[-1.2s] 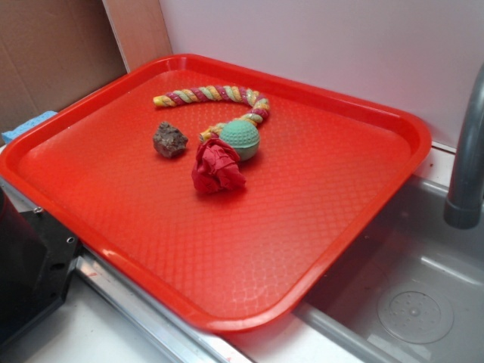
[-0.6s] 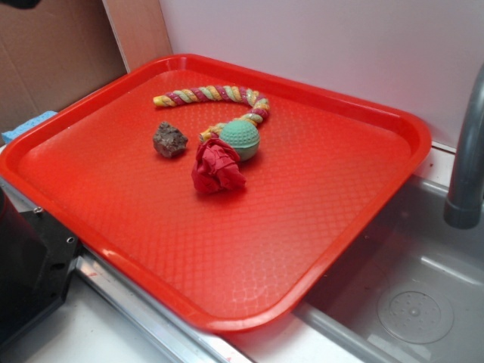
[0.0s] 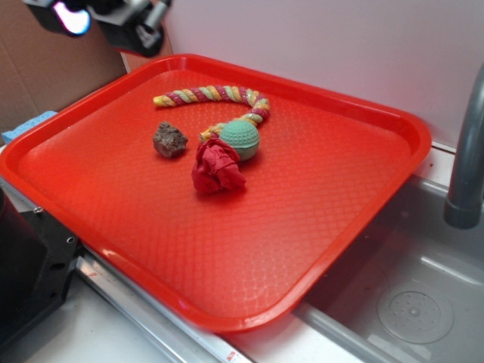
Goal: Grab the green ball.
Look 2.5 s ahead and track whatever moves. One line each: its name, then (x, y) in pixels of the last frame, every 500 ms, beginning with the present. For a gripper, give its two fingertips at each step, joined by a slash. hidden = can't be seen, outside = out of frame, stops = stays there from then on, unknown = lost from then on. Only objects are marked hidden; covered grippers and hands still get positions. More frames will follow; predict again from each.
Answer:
green dimpled ball: (239, 141) (239, 141) (239, 141) (244, 143) (247, 144) (228, 126)
robot's right gripper: (82, 33)/(139, 46) (165, 70)/(221, 85) (196, 110)/(248, 129) (210, 135)/(258, 155) (231, 146)/(259, 157) (218, 133)/(240, 143)

